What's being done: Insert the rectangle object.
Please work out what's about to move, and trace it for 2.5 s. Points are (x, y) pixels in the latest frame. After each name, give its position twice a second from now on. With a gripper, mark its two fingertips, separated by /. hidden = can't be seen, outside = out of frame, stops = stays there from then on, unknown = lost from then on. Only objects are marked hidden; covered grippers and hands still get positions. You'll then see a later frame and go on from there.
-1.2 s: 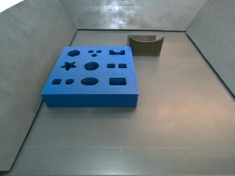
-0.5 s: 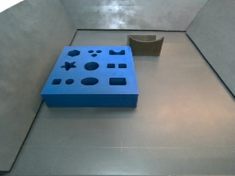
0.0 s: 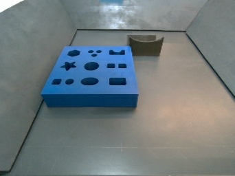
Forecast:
light blue rectangular peg: (112, 1) (123, 17) (120, 44) (117, 61) (117, 66) (118, 69)
gripper: outside (139, 13)/(119, 12) (130, 45)/(112, 44) (125, 63)/(109, 62) (126, 62)/(111, 62) (128, 66)/(112, 66)

